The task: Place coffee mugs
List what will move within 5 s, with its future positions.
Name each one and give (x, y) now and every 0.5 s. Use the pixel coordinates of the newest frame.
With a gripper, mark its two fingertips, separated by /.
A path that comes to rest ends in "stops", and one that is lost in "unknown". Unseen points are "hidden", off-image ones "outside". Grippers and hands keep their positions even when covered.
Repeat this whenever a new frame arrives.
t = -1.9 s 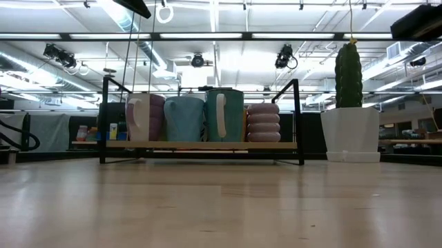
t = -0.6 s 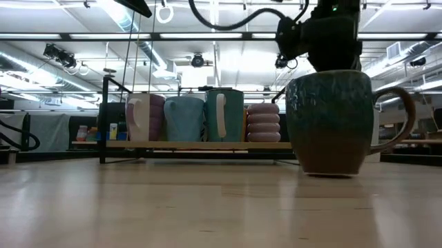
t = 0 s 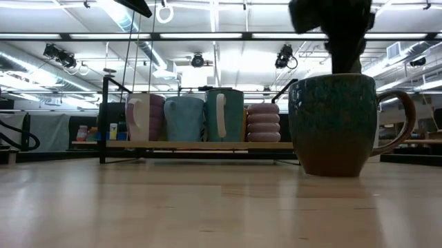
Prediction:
green and brown glazed mug: (343, 125) (343, 124) (344, 123) (346, 123) (346, 123) (346, 123) (346, 123) (346, 123) (329, 120) (281, 104) (269, 109)
robot's left gripper: (151, 15)/(147, 9) (152, 13)/(149, 7) (153, 13)/(150, 6) (153, 13)/(150, 6) (154, 12)/(151, 5) (157, 10)/(154, 4) (157, 12)/(155, 5) (157, 12)/(155, 5) (157, 12)/(155, 5) (154, 15)/(151, 9) (154, 16)/(151, 10)
robot's right gripper: (335, 80)/(336, 86) (387, 91)/(386, 93) (398, 97)/(399, 104) (391, 66)/(392, 82) (372, 14)/(355, 29) (374, 37)/(354, 46) (378, 55)/(350, 62) (395, 87)/(357, 91) (361, 105)/(352, 105) (302, 88)/(298, 88) (287, 96)/(284, 95)

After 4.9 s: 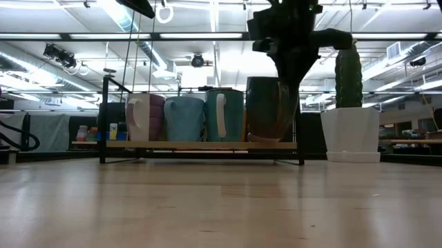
green and brown glazed mug: (269, 108) (268, 113) (267, 116) (267, 117) (269, 117) (267, 117) stops
robot's left gripper: (154, 16)/(151, 10) (153, 17)/(150, 11) (153, 17)/(150, 11) (153, 17)/(150, 11) (153, 17)/(150, 11) (153, 17)/(150, 11) (153, 17)/(150, 11) (153, 17)/(150, 11) (153, 18)/(150, 13) (141, 33)/(136, 27) (121, 28)/(111, 17)
robot's right gripper: (288, 95)/(285, 94) (284, 101)/(281, 100) (282, 105)/(280, 105) (281, 107)/(276, 106) (280, 105)/(275, 104) (278, 103)/(272, 102) (274, 101)/(268, 99) (274, 98)/(267, 95) (275, 69)/(271, 67) (289, 41)/(288, 45) (296, 33)/(294, 39)

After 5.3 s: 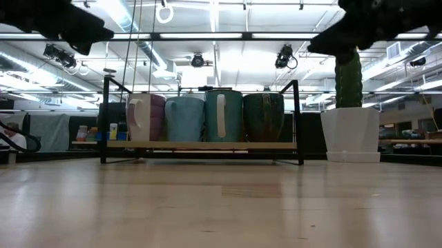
robot's left gripper: (113, 32)/(102, 20) (104, 41)/(92, 33) (90, 38)/(72, 29) stops
robot's right gripper: (308, 42)/(305, 49) (323, 62)/(321, 68) (331, 50)/(330, 57) stops

